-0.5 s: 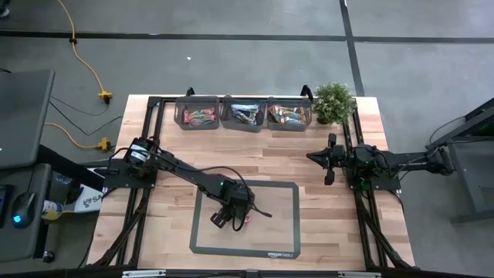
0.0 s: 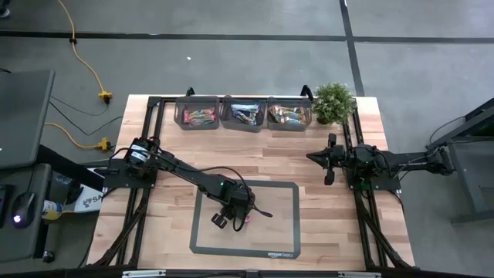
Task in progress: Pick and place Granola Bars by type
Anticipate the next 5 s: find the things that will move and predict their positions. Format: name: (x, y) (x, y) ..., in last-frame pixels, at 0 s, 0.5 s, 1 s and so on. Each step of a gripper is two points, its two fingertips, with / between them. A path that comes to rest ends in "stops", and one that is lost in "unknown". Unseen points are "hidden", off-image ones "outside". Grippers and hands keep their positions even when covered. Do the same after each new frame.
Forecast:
wrapped granola bar: (242, 218) (246, 210) (251, 202) (239, 162) (211, 101) (184, 58) (190, 64) (195, 70) (200, 102) (202, 110) (204, 110)
robot's left gripper: (237, 210)/(234, 215) (237, 210)/(235, 214) (243, 207)/(242, 211) (245, 169)/(245, 174) (207, 101)/(210, 105) (176, 52)/(181, 55) (181, 49)/(183, 53) (193, 75)/(195, 77) (197, 102)/(198, 105) (200, 109)/(201, 112) (200, 107)/(203, 115)

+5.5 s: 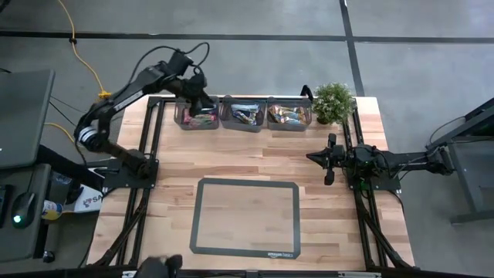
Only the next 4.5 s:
robot's left gripper: (213, 103)/(213, 108) (228, 126)/(227, 127) (216, 150)/(216, 150) (192, 150)/(192, 150) (189, 154)/(189, 154) (191, 156)/(191, 156) (195, 153)/(195, 153) (197, 153)/(197, 153) (198, 160)/(198, 160) (198, 158)/(198, 158)

